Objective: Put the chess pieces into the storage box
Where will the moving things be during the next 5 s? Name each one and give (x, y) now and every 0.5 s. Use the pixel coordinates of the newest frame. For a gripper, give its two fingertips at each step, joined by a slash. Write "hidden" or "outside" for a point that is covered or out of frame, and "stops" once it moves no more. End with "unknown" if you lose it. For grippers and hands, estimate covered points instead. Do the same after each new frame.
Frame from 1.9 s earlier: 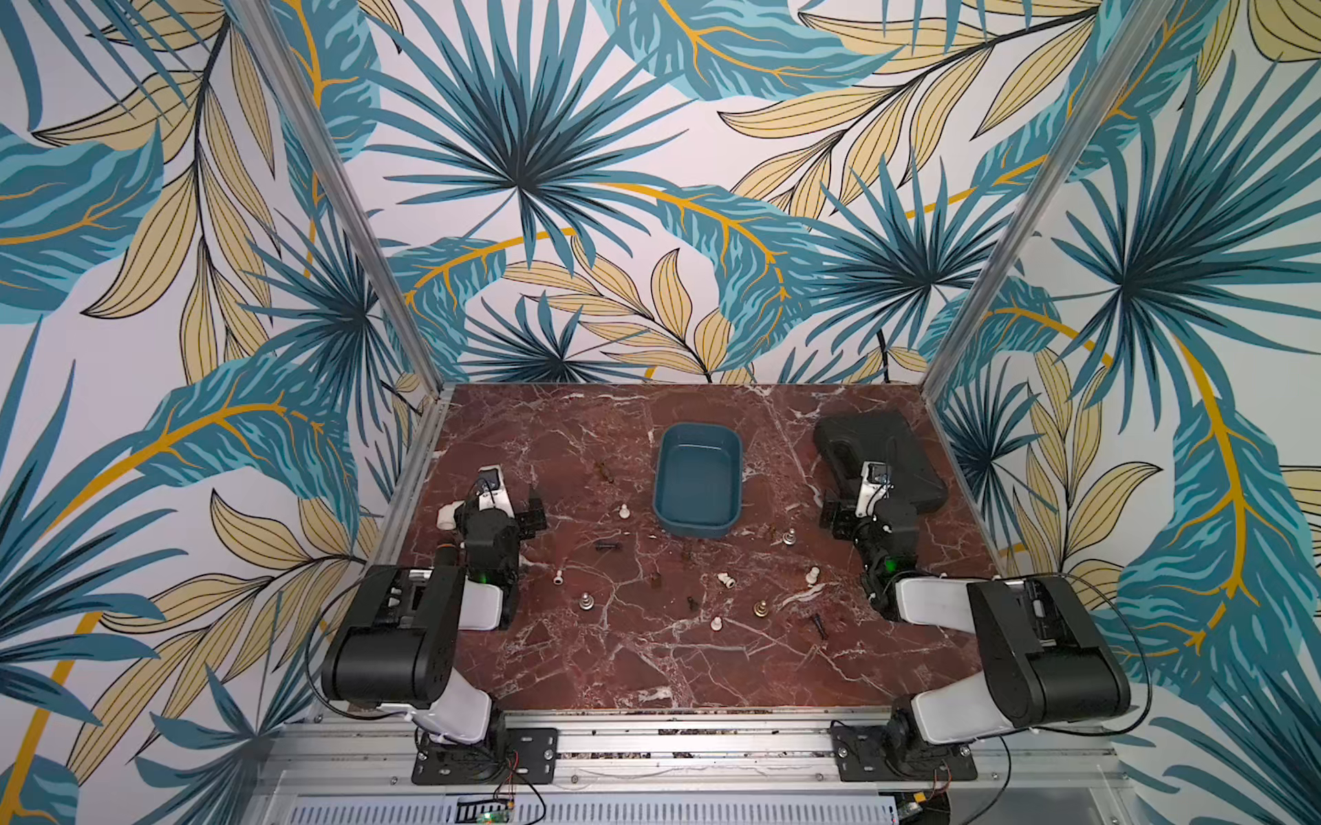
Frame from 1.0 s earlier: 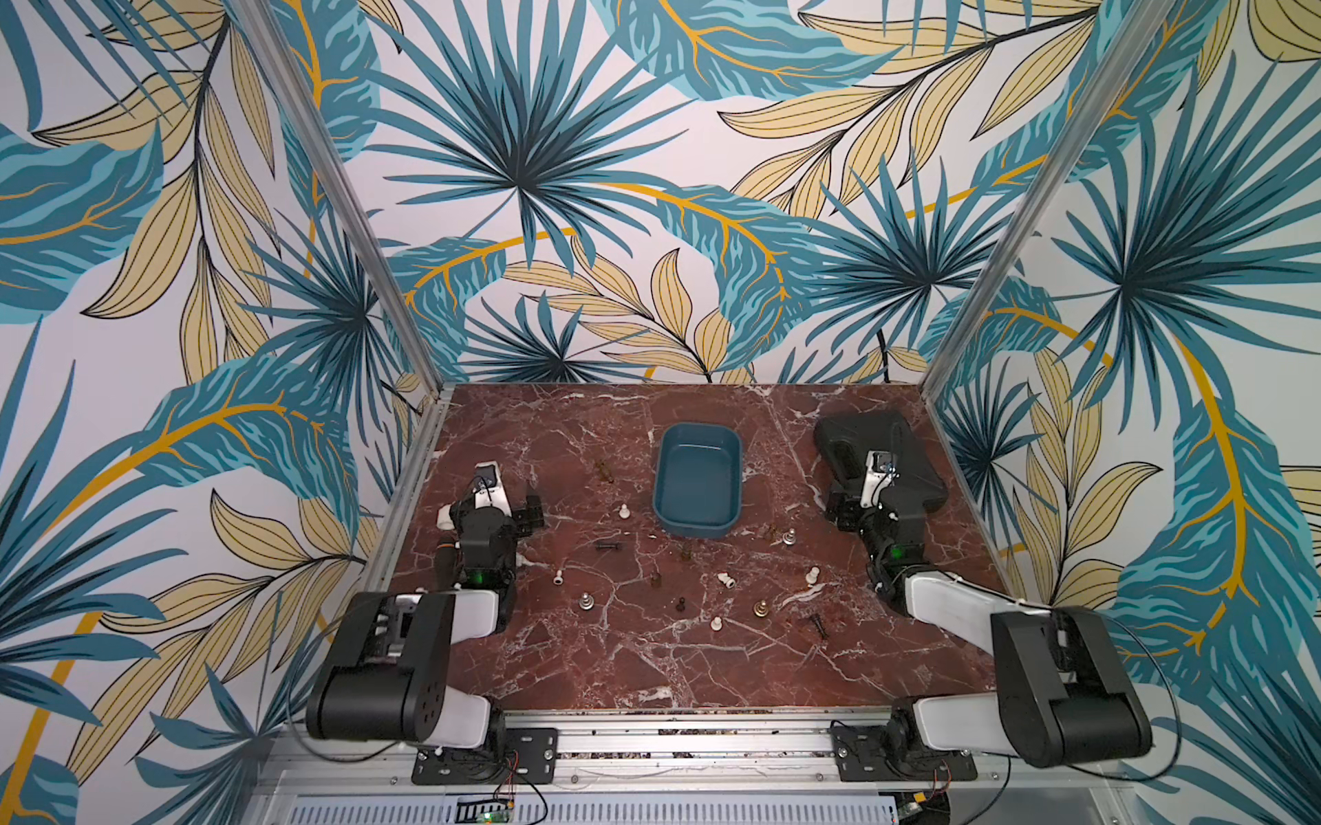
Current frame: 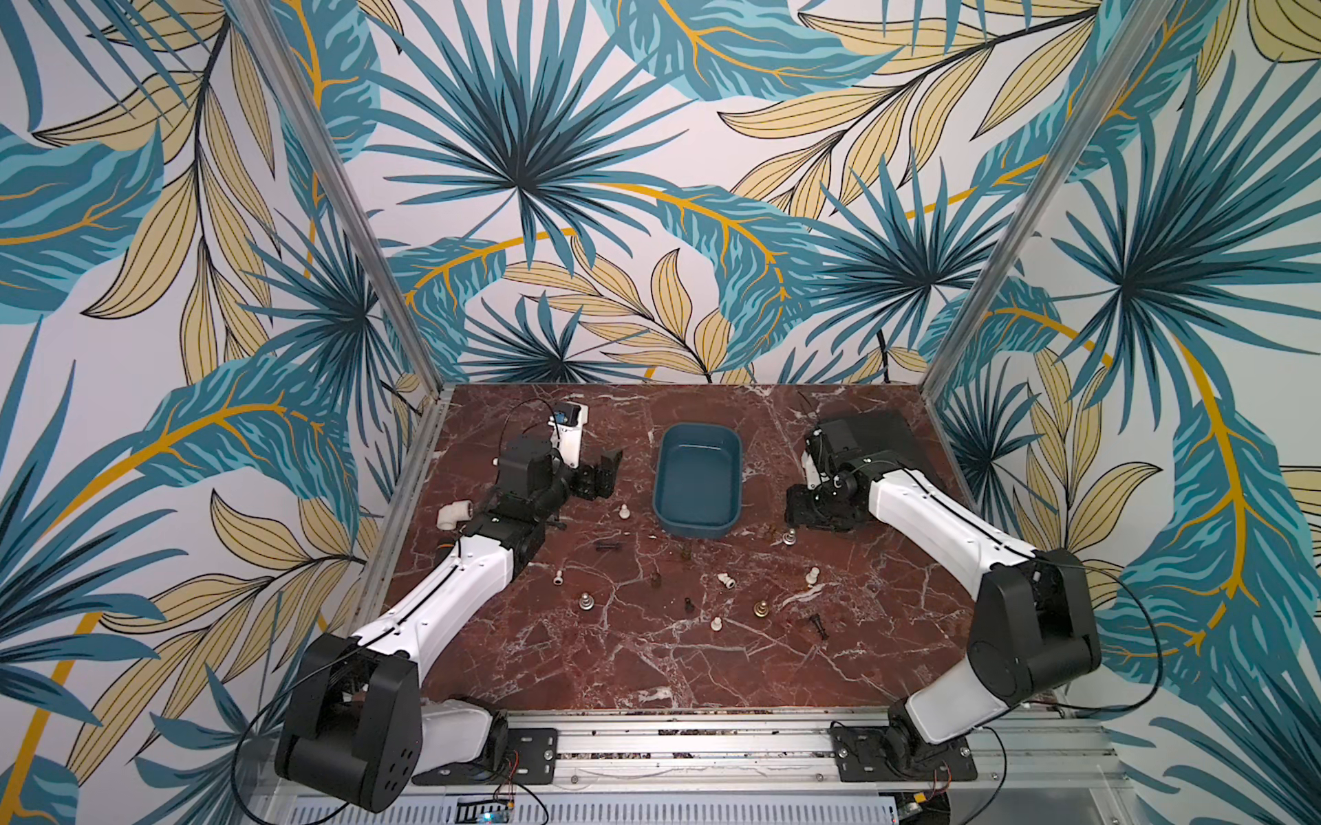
small silver chess piece: (786, 538) (786, 538) (786, 538) hidden hidden (714, 462) hidden (716, 456) stops
robot's left gripper: (576, 440)/(619, 451) (590, 437)/(632, 452) (590, 439)/(632, 453) (590, 439)/(632, 453) (597, 449)/(638, 458) (603, 476)/(641, 482) (613, 483)/(644, 488) (627, 498)/(649, 504) (620, 494)/(638, 498) (619, 506)/(631, 509) (625, 504)/(628, 505)
robot's right gripper: (787, 518)/(815, 520) (784, 527)/(806, 527) (784, 530)/(799, 530) (789, 527)/(795, 527) (739, 431)/(745, 430) (710, 455)/(715, 454) (708, 459)/(727, 455) (721, 420)/(742, 416) (730, 426)/(752, 423) stops

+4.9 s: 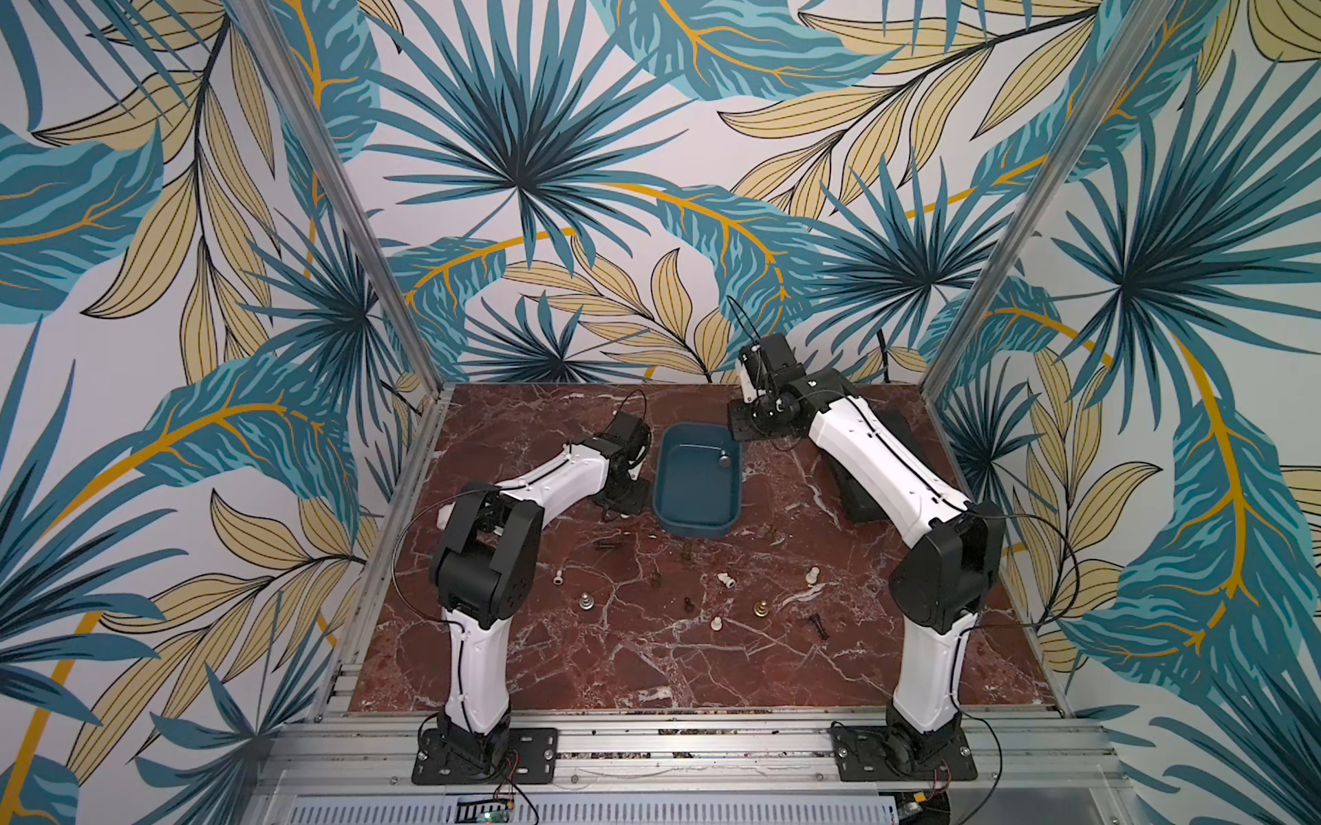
short dark brown chess piece: (685, 551) (685, 551) (685, 551) (685, 551) (685, 551) (685, 551) (685, 551) (685, 551) (685, 551) (689, 529) (696, 493)
robot's left gripper: (624, 504)/(629, 506) (615, 496)/(618, 497) (660, 422)/(663, 422) (687, 443)/(690, 444) (677, 437)/(694, 442) (629, 411)/(647, 417) (600, 442)/(619, 447) (597, 441)/(615, 445) (593, 439)/(612, 444) (573, 424)/(592, 428) (578, 425)/(598, 429)
robot's right gripper: (730, 427)/(752, 423) (733, 429)/(755, 426) (744, 428)/(767, 424) (747, 436)/(771, 432) (728, 461)/(754, 454) (702, 510)/(719, 503) (683, 539)/(699, 532) (682, 547)/(697, 541) (684, 545)/(689, 543) (680, 514)/(685, 511) (686, 453)/(692, 451)

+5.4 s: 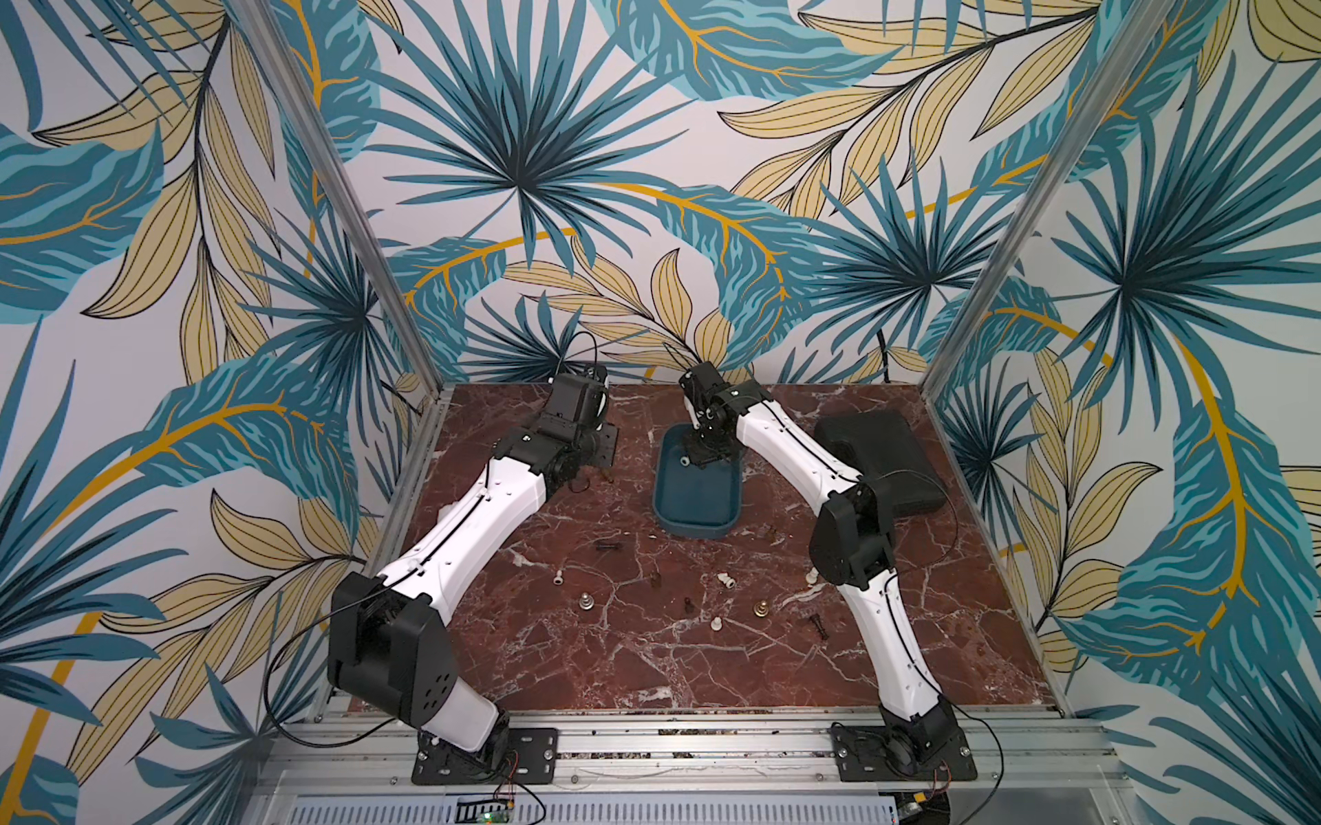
robot's left gripper: (586, 432)/(605, 436) (587, 435)/(607, 439) (593, 426)/(611, 429) (597, 465)/(614, 466) (597, 471)/(612, 471) (596, 477)/(609, 478) (597, 475)/(604, 476) (653, 444)/(660, 446) (678, 485)/(685, 487) (672, 491)/(684, 495) (675, 455)/(689, 459)
robot's right gripper: (701, 454)/(706, 453) (703, 458)/(720, 453) (718, 420)/(740, 416) (732, 433)/(755, 429) (732, 433)/(755, 429) (733, 436)/(756, 432) (734, 433)/(757, 429) (743, 424)/(767, 420) (747, 430)/(771, 426) (747, 436)/(771, 432) (770, 476)/(794, 472)

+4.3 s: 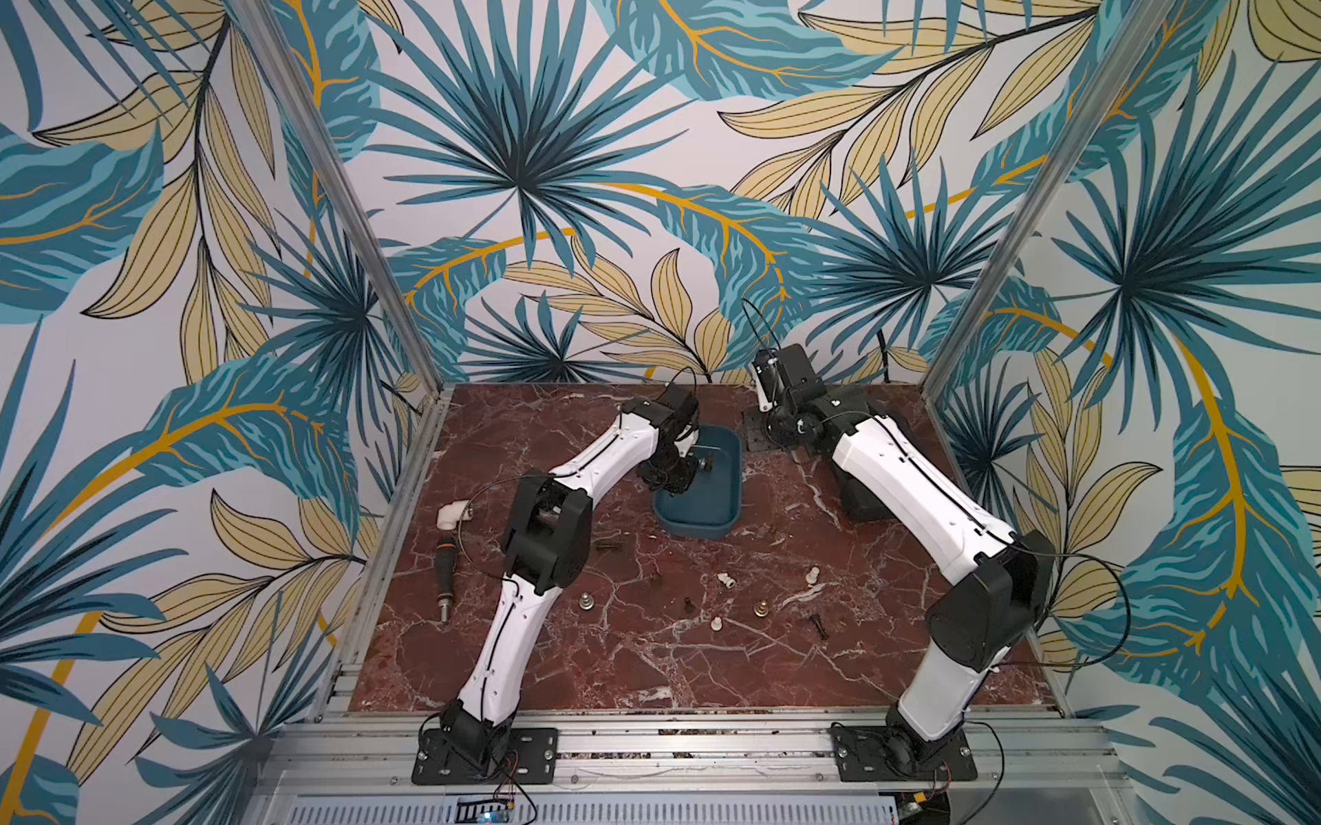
tall brown chess piece: hidden hidden hidden (663, 497) (673, 504) (686, 507) (701, 507) (712, 503) stops
dark brown chess piece: (778, 528) hidden hidden hidden hidden hidden hidden hidden hidden hidden (700, 505)
robot's left gripper: (676, 490)/(683, 492) (669, 483)/(683, 487) (672, 425)/(687, 429) (663, 438)/(678, 443) (660, 440)/(675, 444) (658, 443)/(673, 447) (646, 434)/(661, 438) (622, 426)/(638, 429) (615, 430)/(631, 433) (616, 433)/(632, 436) (669, 473)/(684, 481)
robot's right gripper: (747, 430)/(770, 426) (758, 450)/(782, 445) (766, 514)/(789, 512) (758, 528)/(778, 527) (763, 526)/(780, 526) (766, 531)/(773, 531) (773, 512)/(780, 512) (704, 457)/(710, 456) (687, 481)/(693, 481) (684, 491)/(694, 490) (731, 459)/(745, 458)

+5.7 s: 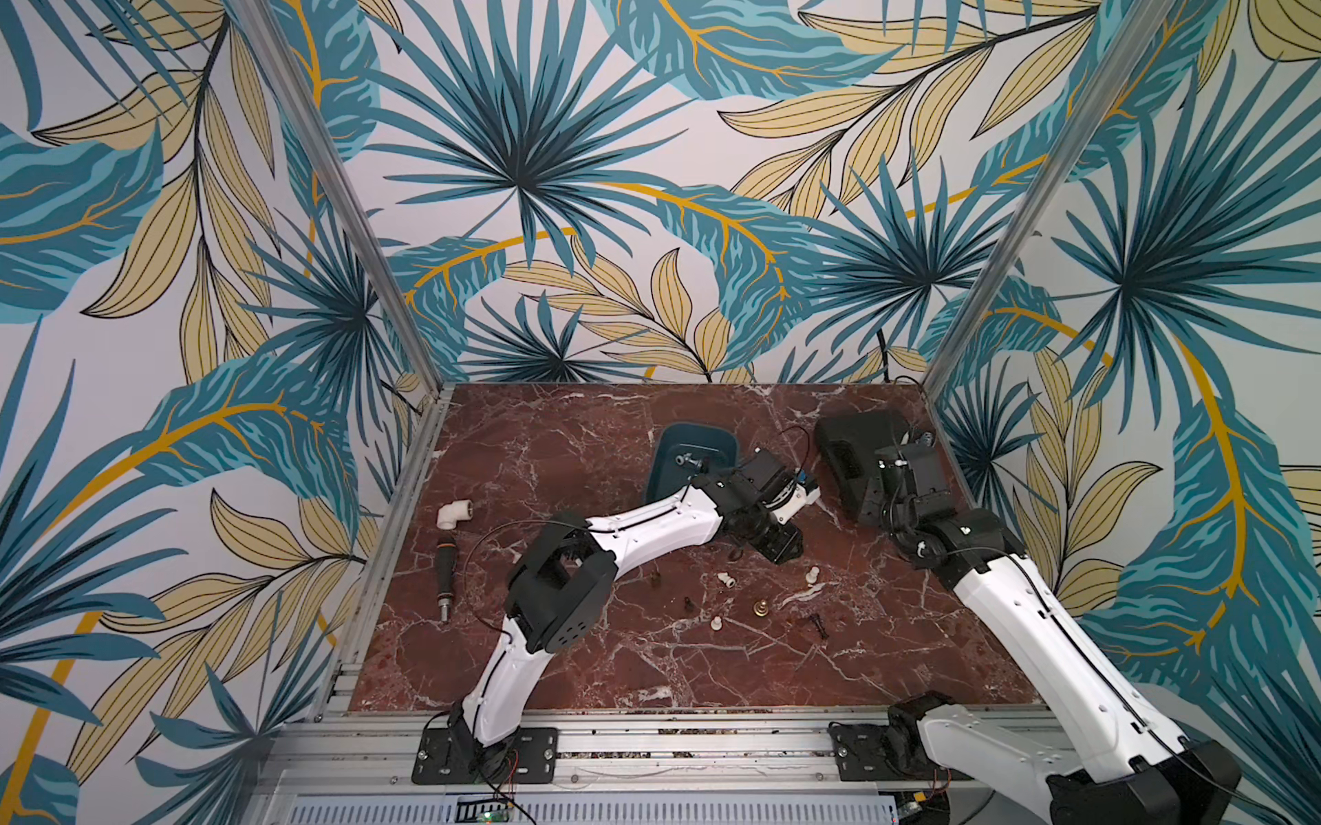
cream chess piece: (813, 575) (813, 575) (813, 575) hidden hidden hidden hidden (683, 485) stops
black chess piece: (817, 625) (817, 625) (817, 625) (817, 625) (817, 625) (817, 625) (817, 625) (817, 625) (817, 625) (817, 602) (815, 571)
robot's left gripper: (785, 541)/(799, 552) (801, 556)/(815, 567) (807, 564)/(821, 575) (812, 572)/(821, 580) (816, 552)/(818, 555) (706, 447)/(709, 449) (689, 473)/(691, 475) (680, 474)/(692, 479) (678, 449)/(694, 455) (673, 426)/(689, 433) (657, 418)/(674, 425)
robot's right gripper: (877, 491)/(898, 496) (891, 491)/(912, 497) (887, 490)/(908, 497) (884, 490)/(906, 496) (876, 498)/(897, 504) (834, 569)/(854, 574) (821, 604)/(841, 609) (804, 607)/(824, 611) (806, 617)/(826, 620) (810, 618)/(820, 620) (803, 556)/(812, 558)

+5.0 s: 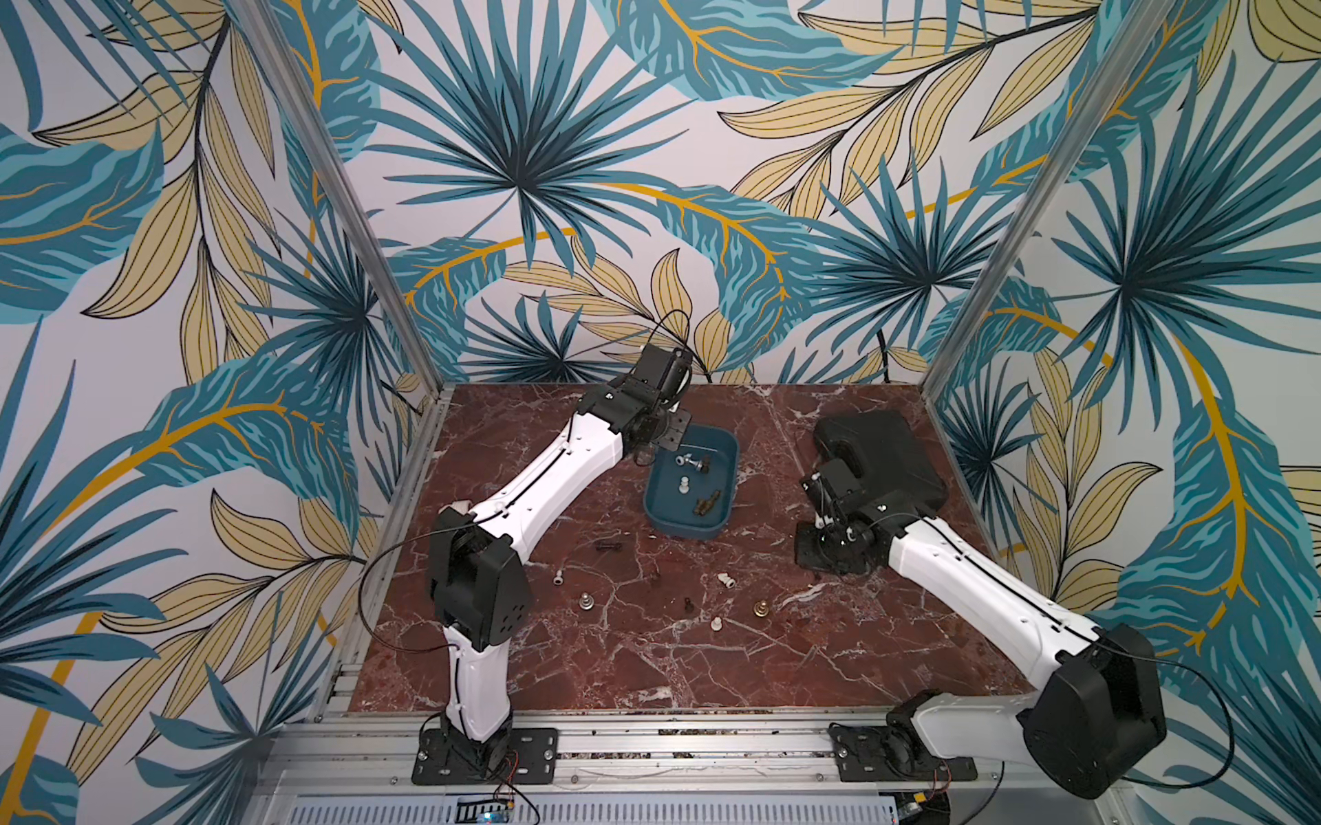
black chess piece: (815, 571) (720, 485) (707, 487) stops
robot's left gripper: (657, 418)/(674, 425) (608, 444)/(627, 450) (603, 440)/(621, 445) (601, 447)/(620, 453) (578, 549)/(596, 551) (585, 575)/(601, 576) (576, 592)/(590, 594) (584, 600)/(589, 601) (602, 518)/(607, 519) (668, 461)/(672, 462) (669, 472)/(673, 473)
robot's right gripper: (803, 556)/(812, 558) (714, 475)/(723, 475) (697, 483)/(705, 483) (693, 479)/(707, 478) (698, 438)/(713, 438) (702, 455)/(716, 455) (699, 455)/(716, 455) (698, 456)/(715, 455) (708, 443)/(727, 442) (727, 450)/(746, 449) (726, 451)/(746, 451)

